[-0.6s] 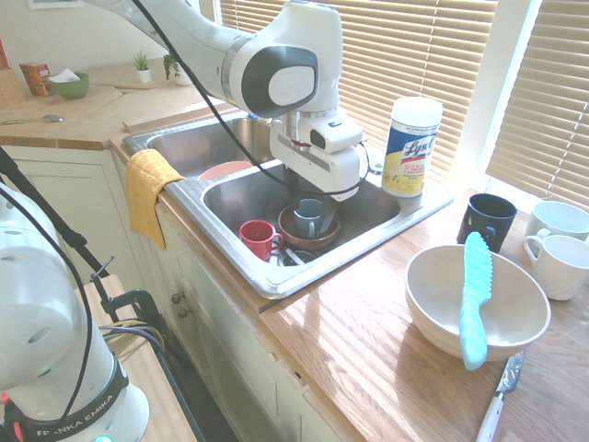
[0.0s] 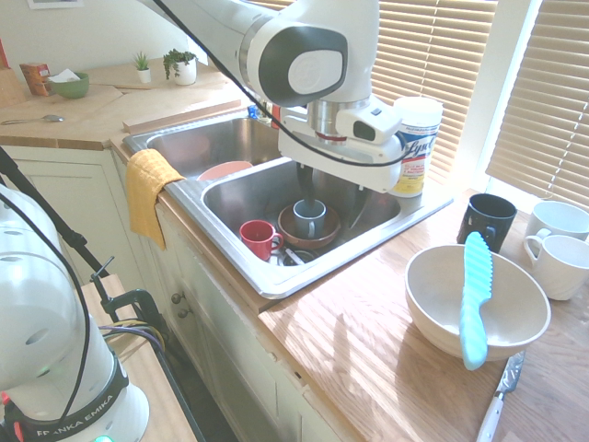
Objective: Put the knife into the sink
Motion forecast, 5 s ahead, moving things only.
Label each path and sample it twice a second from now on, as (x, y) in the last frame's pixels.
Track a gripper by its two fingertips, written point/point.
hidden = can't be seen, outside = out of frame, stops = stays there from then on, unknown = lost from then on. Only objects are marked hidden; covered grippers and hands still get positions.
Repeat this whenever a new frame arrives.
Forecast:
light blue plastic knife: (475, 300) (475, 300) (475, 300) (475, 300) (475, 300) (470, 296) (472, 288) (465, 262) (454, 224) (423, 197) (385, 175)
gripper: (353, 223)/(316, 204) (447, 231)/(392, 211) (513, 300)/(449, 273) (508, 328)/(449, 298) (498, 322)/(446, 297) (491, 315)/(458, 299) (482, 310)/(468, 303) (490, 270)/(477, 266) (464, 232)/(451, 228) (476, 217)/(463, 213) (417, 174)/(406, 172)

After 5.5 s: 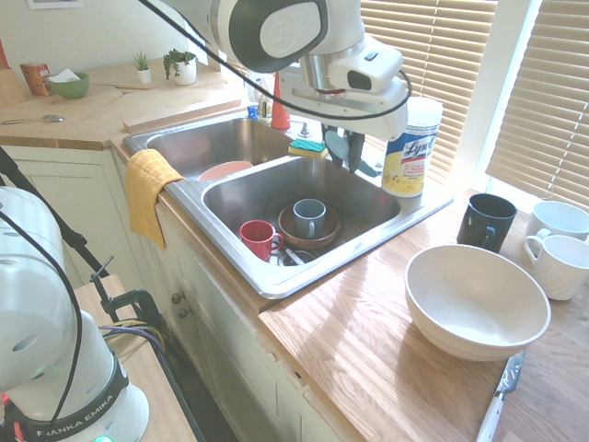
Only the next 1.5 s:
light blue plastic knife: (349, 154) (337, 181) (326, 208) (315, 233)
gripper: (363, 166)/(355, 163) (330, 199)/(325, 195) (321, 227)/(316, 223) (322, 239)/(318, 235)

